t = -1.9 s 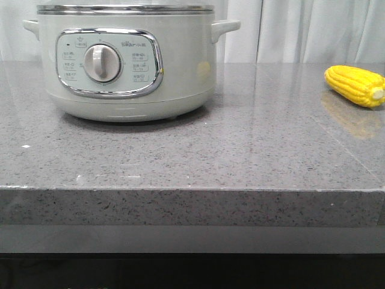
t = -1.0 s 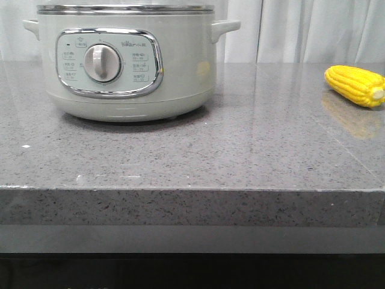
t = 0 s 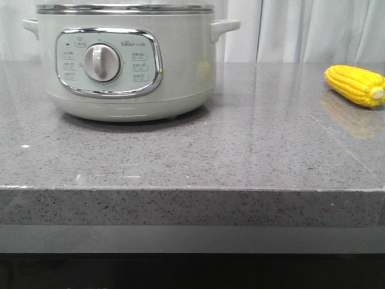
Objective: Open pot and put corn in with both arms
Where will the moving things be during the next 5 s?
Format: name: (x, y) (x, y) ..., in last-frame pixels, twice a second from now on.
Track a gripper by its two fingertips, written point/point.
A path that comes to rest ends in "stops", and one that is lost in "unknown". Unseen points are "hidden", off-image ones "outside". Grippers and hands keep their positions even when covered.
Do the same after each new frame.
robot's right gripper: outside outside outside outside outside outside outside outside outside outside (383, 19)/outside

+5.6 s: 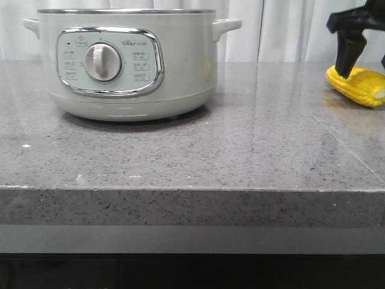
yellow corn cob: (358, 86) (354, 69) (335, 28) hidden (158, 4) hidden hidden hidden hidden hidden hidden
robot's right gripper: (343, 67)/(377, 67) (342, 91)/(369, 90) (322, 35)/(346, 34) outside outside (134, 4)/(170, 12) outside outside outside stops

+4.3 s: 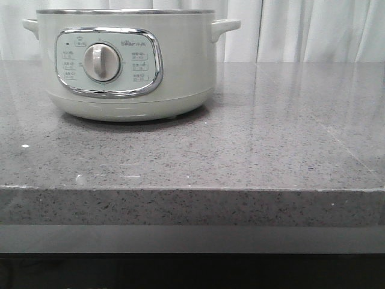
glass pot lid with metal rim: hidden hidden (113, 1) (119, 1) (124, 3) stops

